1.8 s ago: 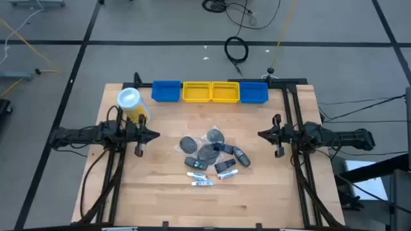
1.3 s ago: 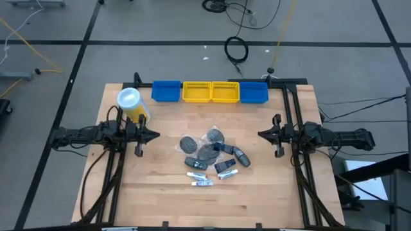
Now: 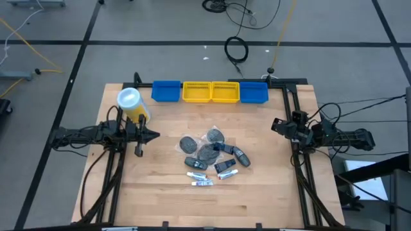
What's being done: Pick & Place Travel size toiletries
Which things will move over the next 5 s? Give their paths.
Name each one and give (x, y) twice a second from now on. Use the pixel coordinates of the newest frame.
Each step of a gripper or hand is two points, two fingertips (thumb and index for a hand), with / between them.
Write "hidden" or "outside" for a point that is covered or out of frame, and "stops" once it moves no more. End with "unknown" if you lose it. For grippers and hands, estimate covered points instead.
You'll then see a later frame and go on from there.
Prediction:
small dark tube: (223, 148) (223, 148) (223, 148) (223, 148) (223, 148) (223, 148) (222, 139) (220, 128) (219, 114) (225, 92) (226, 90)
robot's left gripper: (161, 135)/(161, 135) (161, 135)/(161, 135) (161, 135)/(161, 135) (160, 134)/(160, 134) (160, 134)/(160, 134) (160, 130)/(160, 131) (161, 131)/(161, 132) (163, 130)/(163, 131) (171, 131)/(171, 131) (184, 134)/(184, 134) (199, 136)/(199, 137)
robot's right gripper: (273, 127)/(272, 127) (267, 125)/(267, 125) (251, 125)/(251, 124) (235, 126)/(235, 126) (225, 134)/(225, 134) (223, 149)/(223, 141) (224, 150)/(225, 142) (223, 142)/(223, 138) (218, 114)/(219, 109) (225, 93)/(227, 89) (226, 91)/(227, 87)

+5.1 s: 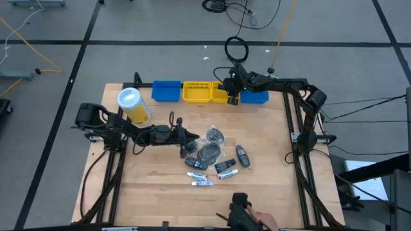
hand on the right: (245, 214)/(248, 206) (245, 214)/(249, 205) (247, 221)/(252, 213) outside outside outside outside outside outside outside outside
robot's left gripper: (199, 137)/(199, 137) (199, 137)/(199, 137) (199, 137)/(199, 137) (199, 137)/(199, 138) (199, 137)/(199, 138) (199, 136)/(199, 136) (203, 137)/(203, 137) (207, 146)/(207, 148) (202, 135)/(205, 143) (204, 146)/(205, 149) (206, 148)/(206, 148)
robot's right gripper: (226, 91)/(227, 87) (226, 94)/(227, 87) (223, 85)/(226, 78) (245, 82)/(248, 76) (249, 113)/(249, 108) (237, 130)/(237, 130) (234, 149)/(234, 148) (237, 150)/(239, 141) stops

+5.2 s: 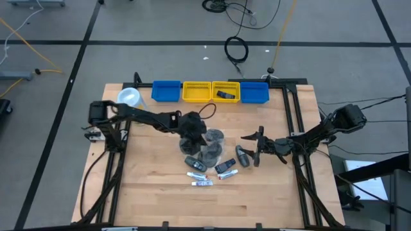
wrapped dark round soap: (212, 150) (202, 112) (196, 91) (197, 94) stops
hand on the left: outside outside (161, 230)/(158, 227) (164, 227)/(162, 222) (164, 226)/(162, 220) outside (163, 225)/(159, 218) (167, 225)/(165, 218) (166, 224)/(164, 218) (165, 226)/(163, 219) outside
robot's left gripper: (206, 144)/(206, 144) (195, 107)/(195, 107) (191, 88)/(191, 88) (191, 90)/(191, 90) (192, 90)/(192, 90) (192, 95)/(192, 95) (192, 91)/(192, 91) (192, 88)/(192, 88) (192, 93)/(192, 97) (189, 87)/(191, 96) (203, 110)/(202, 119)

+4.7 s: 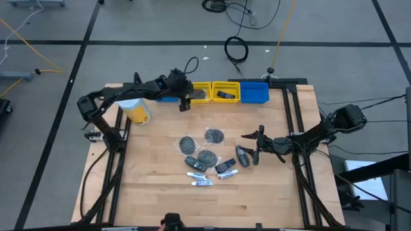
dark grey bottle: (196, 164) (196, 164) (196, 164) (196, 164) (196, 164) (197, 163) (199, 146) (201, 117) (205, 121) stops
wrapped dark round soap: (215, 136) (215, 136) (215, 136) (215, 136) (215, 136) (215, 136) (218, 135) (229, 133) stops
robot's left gripper: (191, 89)/(193, 98) (208, 128)/(206, 136) (202, 149)/(202, 156) (206, 150)/(205, 157) (200, 158)/(197, 170) (198, 158)/(196, 168) (198, 141)/(198, 151) (206, 104)/(208, 111) (200, 110)/(204, 121) (201, 112)/(209, 122) (199, 112)/(208, 122)

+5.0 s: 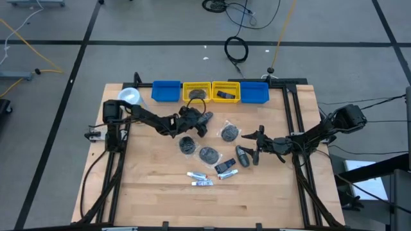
dark grey bottle: (204, 120) (204, 119) (204, 119) (200, 118) (199, 118) (200, 118) (201, 118) (196, 113) (178, 98) (166, 90) (163, 88)
robot's left gripper: (199, 112)/(208, 122) (201, 114)/(208, 123) (202, 116)/(206, 122) (196, 110)/(201, 117) (191, 106)/(194, 111) (197, 109)/(205, 119) (199, 114)/(204, 121) (198, 112)/(203, 118) (171, 91)/(177, 98) (163, 83)/(168, 90) (164, 84)/(168, 90)

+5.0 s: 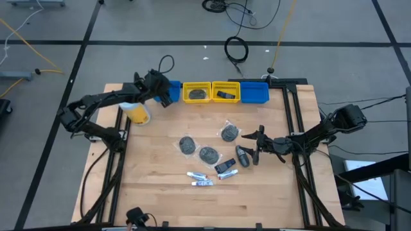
robot's left gripper: (164, 84)/(168, 90) (165, 85)/(169, 91) (162, 82)/(171, 91) (159, 80)/(168, 86) (152, 86)/(155, 87) (186, 93)/(187, 93) (199, 132)/(199, 132) (189, 129)/(190, 130) (195, 131)/(195, 131) stops
robot's right gripper: (239, 146)/(241, 137) (239, 146)/(241, 137) (239, 145)/(242, 136) (239, 145)/(242, 136) (239, 145)/(242, 136) (239, 145)/(242, 136) (237, 143)/(240, 135) (236, 155)/(234, 145) (229, 166)/(226, 156) (234, 177)/(230, 166) (232, 175)/(230, 167)

